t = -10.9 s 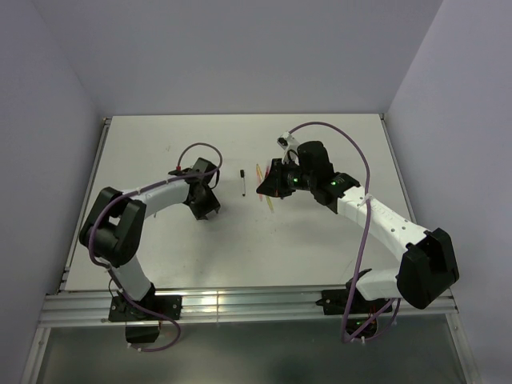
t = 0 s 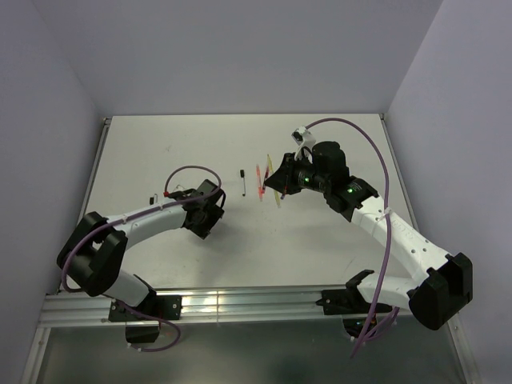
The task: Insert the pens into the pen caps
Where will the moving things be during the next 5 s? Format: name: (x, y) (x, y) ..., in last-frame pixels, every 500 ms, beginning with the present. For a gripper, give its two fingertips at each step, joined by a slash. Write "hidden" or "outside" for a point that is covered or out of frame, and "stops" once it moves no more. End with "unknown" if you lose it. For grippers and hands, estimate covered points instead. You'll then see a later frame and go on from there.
yellow highlighter pen: (274, 181) (274, 181) (274, 181) (274, 181) (273, 181) (273, 182) (273, 182) (273, 182) (270, 184) (261, 180) (250, 174)
clear pen cap: hidden hidden hidden hidden hidden (206, 223) (206, 223) (206, 222) (218, 196) (229, 166) (237, 137)
robot's left gripper: (209, 231)/(219, 217) (204, 231)/(214, 217) (203, 230)/(211, 219) (203, 227)/(209, 219) (202, 226)/(208, 220) (200, 224)/(204, 220) (200, 224)/(205, 219) (204, 221)/(204, 221) (216, 200)/(216, 200) (226, 138)/(226, 138) (236, 128)/(236, 128)
robot's right gripper: (266, 182)/(267, 182) (266, 182)/(267, 182) (266, 182)/(267, 182) (266, 182)/(267, 182) (266, 182)/(267, 182) (265, 183)/(266, 183) (265, 183)/(266, 183) (265, 183)/(266, 183) (262, 186)/(263, 186) (251, 187)/(252, 187) (242, 180)/(243, 179)

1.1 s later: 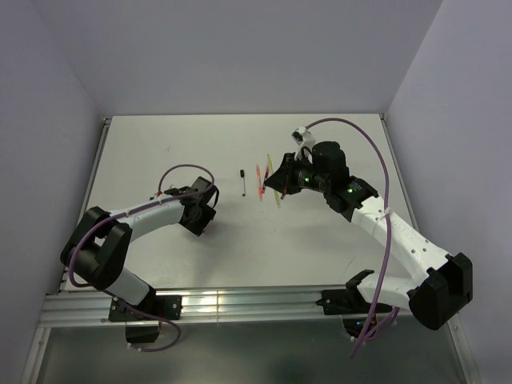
yellow highlighter pen: (274, 181) (274, 181) (273, 181) (273, 182) (273, 182) (273, 182) (269, 184) (258, 178) (249, 171) stops
clear pen cap: hidden hidden (206, 223) (206, 223) (206, 222) (207, 221) (223, 186) (231, 158) (238, 137) stops
robot's left gripper: (202, 230)/(210, 219) (203, 227)/(208, 220) (201, 226)/(207, 219) (200, 224)/(204, 220) (201, 224)/(205, 220) (205, 220)/(205, 220) (221, 177)/(221, 177) (231, 134)/(231, 134) (236, 131)/(236, 131) stops
robot's right gripper: (266, 182)/(267, 182) (266, 182)/(267, 182) (265, 183)/(266, 183) (265, 183)/(266, 183) (265, 183)/(266, 183) (265, 183)/(266, 183) (260, 187)/(261, 186) (247, 188)/(248, 188) (240, 173)/(241, 172) stops

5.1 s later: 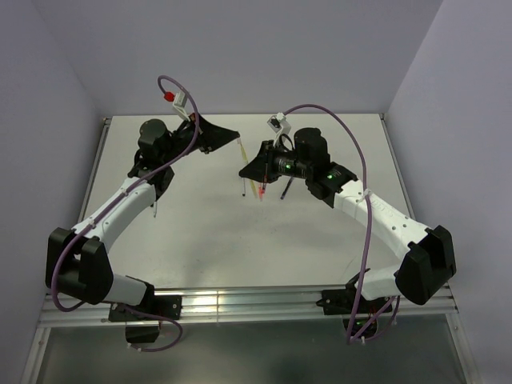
yellow highlighter pen: (249, 170) (249, 170) (253, 171) (257, 172) (260, 172) (262, 174) (264, 176) (262, 169) (263, 156) (262, 151) (256, 156)
clear pen cap: (238, 140) (242, 142) (247, 144) (253, 146) (255, 147) (258, 149) (259, 150) (257, 143) (261, 129) (262, 123) hidden
robot's left gripper: (238, 133)/(238, 133) (241, 135)/(241, 135) (248, 140)/(248, 140) (252, 140)/(252, 140) (255, 140)/(255, 140) (259, 144)/(259, 144) (260, 145)/(260, 145) (257, 144)/(258, 144) (258, 156)/(262, 158) (237, 125)/(252, 132) (250, 121)/(265, 127)
robot's right gripper: (240, 173)/(241, 173) (240, 173)/(241, 172) (246, 171)/(247, 171) (250, 170)/(251, 170) (251, 170)/(252, 169) (253, 173)/(254, 173) (255, 174)/(256, 173) (252, 173)/(253, 172) (254, 155)/(255, 154) (252, 153)/(253, 152) (245, 158)/(246, 157)

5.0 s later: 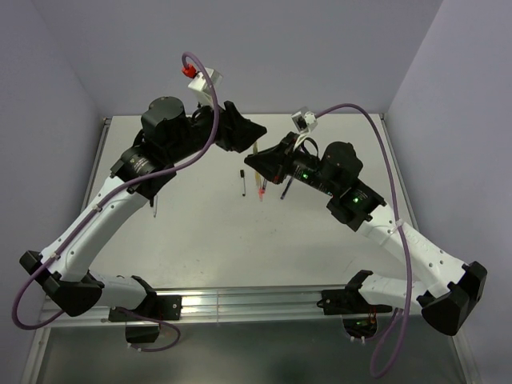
yellow highlighter pen: (256, 156) (254, 158) (253, 162) (251, 165) (249, 164) (248, 165) (248, 166) (250, 166) (251, 166) (251, 163) (248, 142)
robot's left gripper: (250, 121)/(265, 128) (255, 124)/(263, 128) (259, 129)/(259, 129) (255, 138)/(255, 138) (251, 138)/(251, 138) (249, 139)/(249, 139) (248, 139)/(248, 139) (249, 139)/(249, 139) (250, 141)/(250, 141) (250, 140)/(250, 140) (247, 116)/(247, 116)
robot's right gripper: (245, 158)/(246, 157) (244, 159)/(245, 158) (244, 158)/(245, 157) (243, 166)/(244, 165) (241, 165)/(242, 164) (240, 165)/(241, 164) (239, 165)/(241, 165) (241, 165)/(242, 164) (243, 166)/(244, 165) (243, 165)/(244, 165) (245, 148)/(250, 145)

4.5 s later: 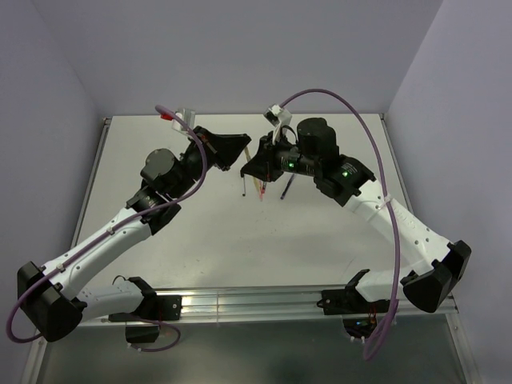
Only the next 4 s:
yellow highlighter pen: (251, 165) (248, 143) (244, 150) (242, 177) (252, 188) stops
clear pen cap: hidden (240, 112) hidden hidden (252, 172) stops
robot's left gripper: (250, 140)/(250, 140) (247, 116)/(247, 116) (242, 117)/(242, 117) (243, 159)/(243, 159) (253, 170)/(253, 170) (251, 169)/(258, 168) (239, 150)/(247, 148) (156, 193)/(163, 188) (145, 205)/(154, 197)
robot's right gripper: (243, 165)/(244, 165) (245, 148)/(250, 145) (262, 163)/(275, 158) (269, 160)/(283, 158) (270, 161)/(284, 159) (270, 161)/(284, 159) (269, 162)/(283, 159) (267, 165)/(281, 163) (268, 167)/(281, 164)

